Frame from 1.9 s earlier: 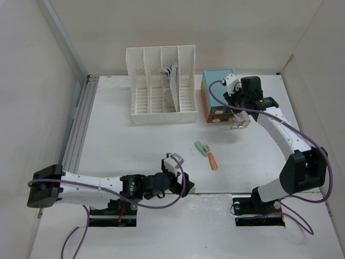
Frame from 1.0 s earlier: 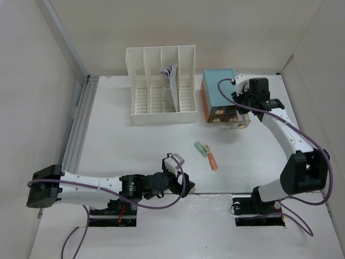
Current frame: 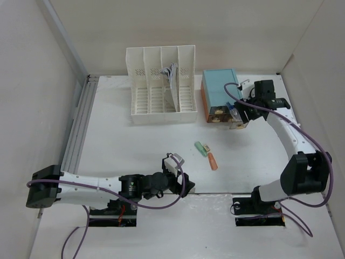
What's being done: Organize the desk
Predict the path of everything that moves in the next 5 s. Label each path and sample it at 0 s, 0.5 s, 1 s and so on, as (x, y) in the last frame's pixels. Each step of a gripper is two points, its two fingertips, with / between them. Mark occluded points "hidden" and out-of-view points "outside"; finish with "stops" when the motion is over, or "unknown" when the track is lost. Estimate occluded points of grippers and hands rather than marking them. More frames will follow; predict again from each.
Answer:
clear upper drawer with gold knob: (238, 119) (238, 119) (237, 117) (236, 115) (236, 115) (236, 115) (237, 119) (239, 126) stops
clear bottle with blue cap: (234, 112) (233, 111) (233, 110) (232, 109) (232, 109) (233, 109) (233, 112) hidden hidden (237, 122) hidden
robot's right gripper: (243, 119)/(255, 112) (242, 128)/(248, 119) (237, 128)/(242, 118) (236, 127)/(240, 118) (235, 124)/(239, 114) (237, 121)/(239, 117) (239, 122)/(240, 121) (240, 131)/(241, 130) (238, 132)/(241, 125) (235, 112)/(235, 112) (239, 127)/(239, 127)

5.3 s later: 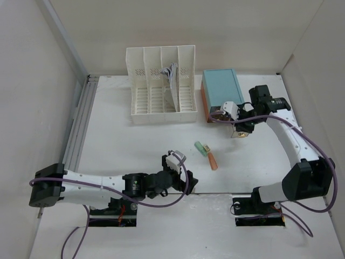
clear upper drawer with gold knob: (239, 126) (239, 126) (239, 125) (238, 123) (235, 113) (233, 105) stops
robot's left gripper: (181, 168)/(198, 180) (181, 168)/(197, 180) (181, 168)/(197, 180) (180, 168)/(197, 180) (180, 168)/(197, 179) (183, 157)/(201, 166) (208, 139)/(212, 140) (213, 131)/(223, 132) (207, 131)/(218, 130) (210, 124)/(220, 122) (209, 124)/(219, 122)
robot's right gripper: (237, 130)/(237, 130) (236, 130)/(236, 130) (238, 132)/(238, 132) (237, 138)/(237, 138) (236, 124)/(236, 124) (235, 115)/(235, 115) (234, 111)/(247, 95) (236, 97)/(248, 89) (235, 100)/(247, 91) stops

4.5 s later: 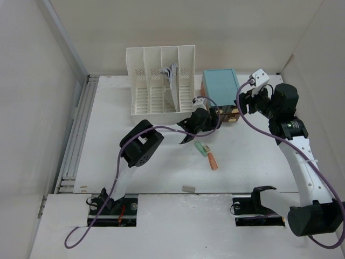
clear lower drawer with gold knob: (215, 114) (215, 114) (215, 114) (215, 114) (215, 114) (215, 114) (215, 115) (215, 115) (216, 119) (218, 128) (218, 128)
robot's left gripper: (210, 124)/(221, 122) (209, 124)/(219, 122) (212, 123)/(221, 120) (214, 123)/(220, 121) (212, 125)/(220, 120) (212, 124)/(220, 120) (212, 121)/(220, 116) (214, 121)/(219, 118) (216, 127)/(220, 124) (217, 138)/(222, 135) (213, 140)/(228, 135)

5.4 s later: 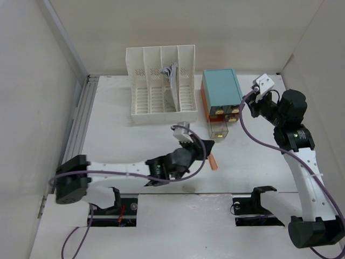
robot's left gripper: (212, 140)/(213, 140) (172, 162)/(188, 167) (179, 177)/(187, 183) (177, 175)/(186, 180) (175, 174)/(184, 180) (174, 174)/(184, 179) stops
robot's right gripper: (243, 96)/(243, 96) (215, 144)/(217, 132) (214, 156)/(214, 146) (210, 146)/(215, 128) (205, 129)/(213, 117) (208, 141)/(216, 131) (206, 149)/(215, 139) (200, 148)/(205, 137) (197, 150)/(202, 140) (194, 149)/(199, 140) (195, 149)/(200, 142)

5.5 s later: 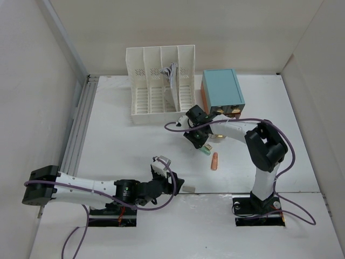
green highlighter: (203, 149) (198, 138) (205, 131) (212, 127) (216, 125) stops
robot's left gripper: (172, 173)/(183, 179) (172, 173)/(183, 179) (171, 174)/(183, 180) (173, 173)/(185, 180) (172, 173)/(185, 180) (173, 172)/(186, 179) (178, 172)/(191, 179) stops
robot's right gripper: (196, 147)/(198, 144) (189, 140)/(190, 136) (211, 116)/(213, 112) (213, 119)/(215, 115) (211, 121)/(215, 114) (220, 134)/(218, 124) (216, 160)/(209, 154) (221, 168)/(213, 164) (219, 168)/(211, 163) (216, 166)/(211, 163) (214, 168)/(210, 165)

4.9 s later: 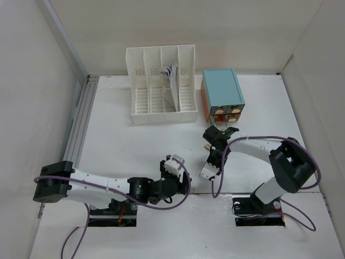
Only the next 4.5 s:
clear lower drawer with gold knob: (218, 128) hidden (218, 128) (218, 128) (218, 128) (218, 128) (218, 128) (217, 125) hidden (215, 114)
robot's left gripper: (178, 171)/(191, 178) (177, 170)/(191, 177) (177, 169)/(191, 176) (177, 169)/(191, 176) (176, 169)/(189, 177) (176, 169)/(191, 178) (178, 165)/(197, 174) stops
robot's right gripper: (215, 167)/(211, 164) (204, 153)/(201, 148) (212, 124)/(212, 119) (216, 124)/(217, 119) (215, 126)/(217, 119) (218, 115)/(218, 115) (218, 133)/(218, 131) (218, 134)/(218, 133) (216, 121)/(216, 121) (216, 121)/(218, 117)

